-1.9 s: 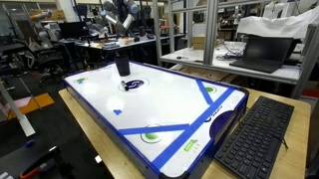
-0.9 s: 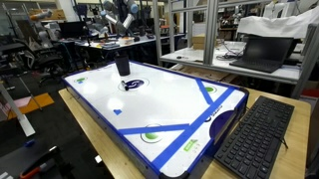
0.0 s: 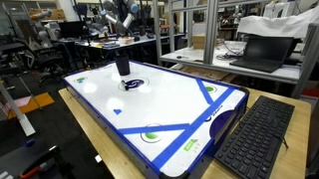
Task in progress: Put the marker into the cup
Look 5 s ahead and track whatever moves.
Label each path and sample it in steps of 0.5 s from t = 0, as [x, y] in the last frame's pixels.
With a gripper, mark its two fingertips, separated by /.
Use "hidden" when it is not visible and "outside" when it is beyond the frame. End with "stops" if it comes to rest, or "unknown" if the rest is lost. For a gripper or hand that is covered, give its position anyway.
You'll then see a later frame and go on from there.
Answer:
gripper: outside outside/[119, 5] [142, 10]/[120, 16] [142, 12]/[120, 17] [134, 39]/[115, 42] [131, 54]/[114, 57] [127, 58]/[110, 60] [133, 63]/[116, 64] [134, 67]/[117, 70] [138, 66]/[123, 72] [138, 68]/[122, 73]

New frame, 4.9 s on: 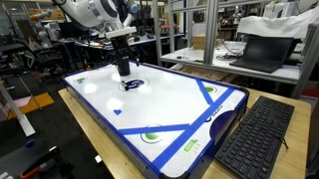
black marker: [125, 86] [125, 86] [125, 86] [125, 86] [125, 86] [125, 86] [127, 86] [133, 83] [133, 76] [133, 71] [133, 69]
gripper: [138, 66]/[122, 72] [138, 74]/[123, 79] [139, 85]/[123, 89] [138, 87]/[121, 91] [133, 87]/[123, 90] [128, 88]/[125, 89] [130, 88]/[126, 88] [136, 86]/[132, 87] [135, 73]/[132, 74] [135, 74]/[132, 75] [136, 68]/[133, 69]

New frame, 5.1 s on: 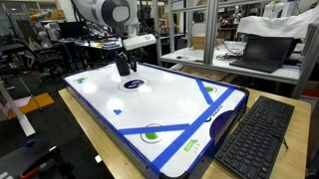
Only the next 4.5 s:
black marker: [134, 68] [132, 68] [122, 58] [121, 53] [122, 57] hidden hidden hidden hidden hidden
gripper: [135, 68]/[133, 69] [135, 68]/[132, 69] [125, 56]/[122, 57] [125, 48]/[122, 49] [123, 52]/[120, 53] [123, 57]/[120, 58] [127, 54]/[117, 57] [126, 48]/[114, 53] [123, 52]/[114, 55] [122, 52]/[117, 54]

